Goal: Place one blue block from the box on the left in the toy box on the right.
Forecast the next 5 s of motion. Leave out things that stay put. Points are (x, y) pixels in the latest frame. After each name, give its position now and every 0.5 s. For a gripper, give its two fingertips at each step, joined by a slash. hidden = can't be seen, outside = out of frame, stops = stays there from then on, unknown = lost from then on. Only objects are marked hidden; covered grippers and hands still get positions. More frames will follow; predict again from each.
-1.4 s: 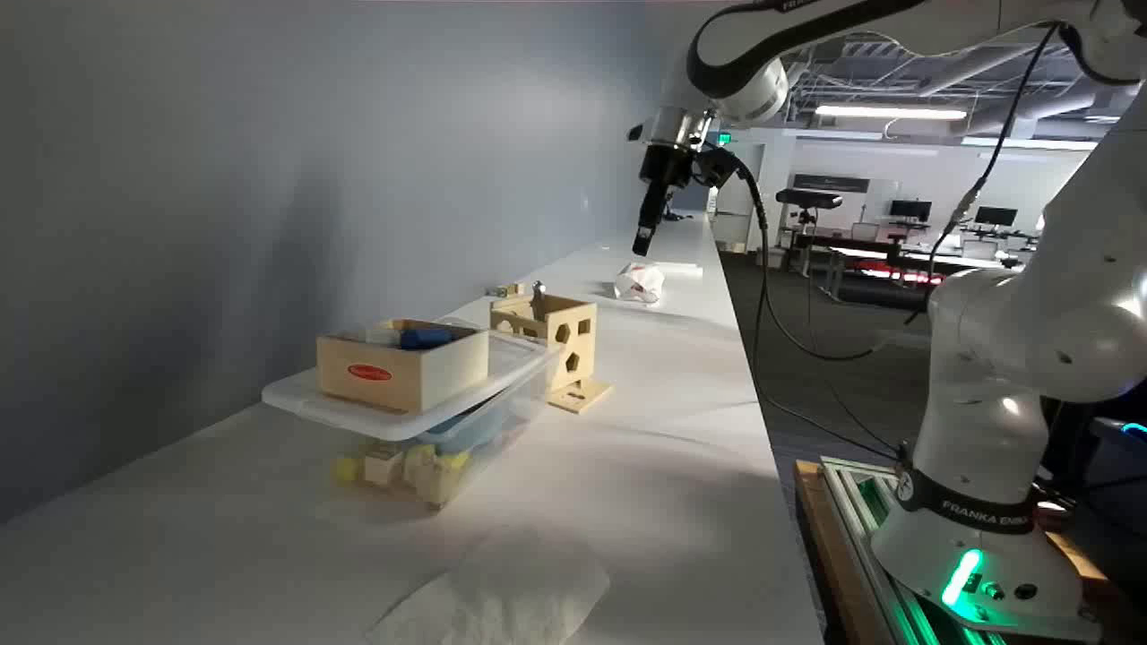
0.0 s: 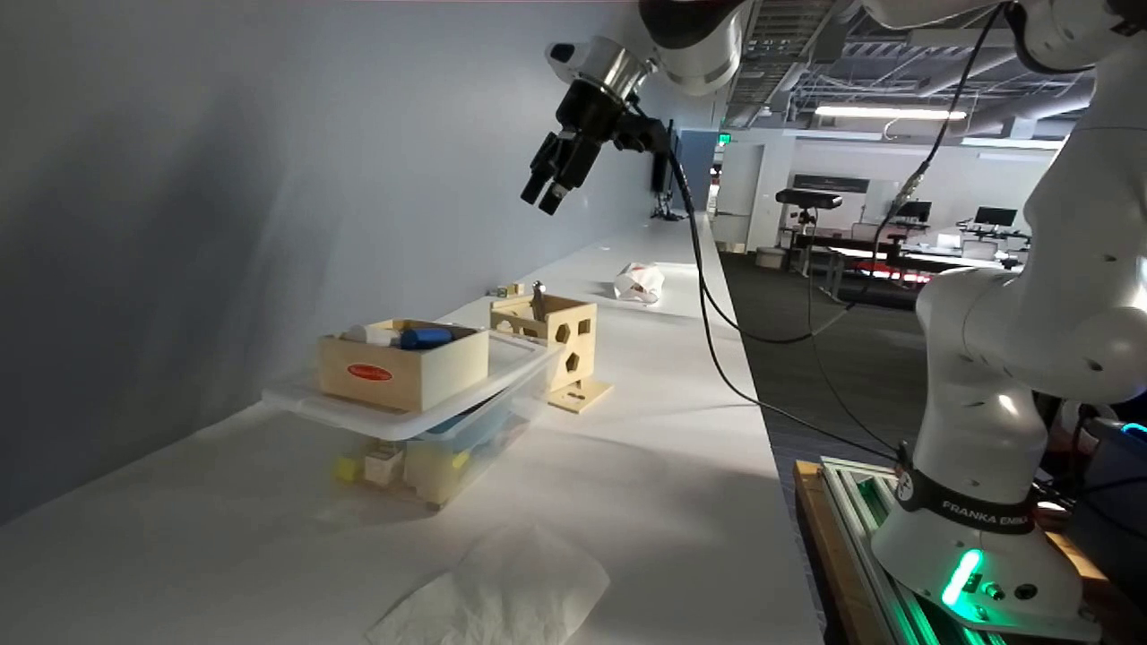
blue cylinder block: (425, 339) (425, 339) (425, 339) (425, 339) (425, 339) (425, 339) (425, 331) (425, 271) (482, 274) (529, 301) (547, 310)
gripper: (530, 201)/(546, 211) (485, 205)/(507, 222) (458, 219)/(483, 240) (419, 263)/(455, 289) (410, 288)/(454, 311) (407, 316)/(449, 334) (421, 333)/(438, 340) (418, 268)/(432, 277) (479, 268)/(486, 276) (530, 296)/(530, 303) (555, 310)/(551, 318)

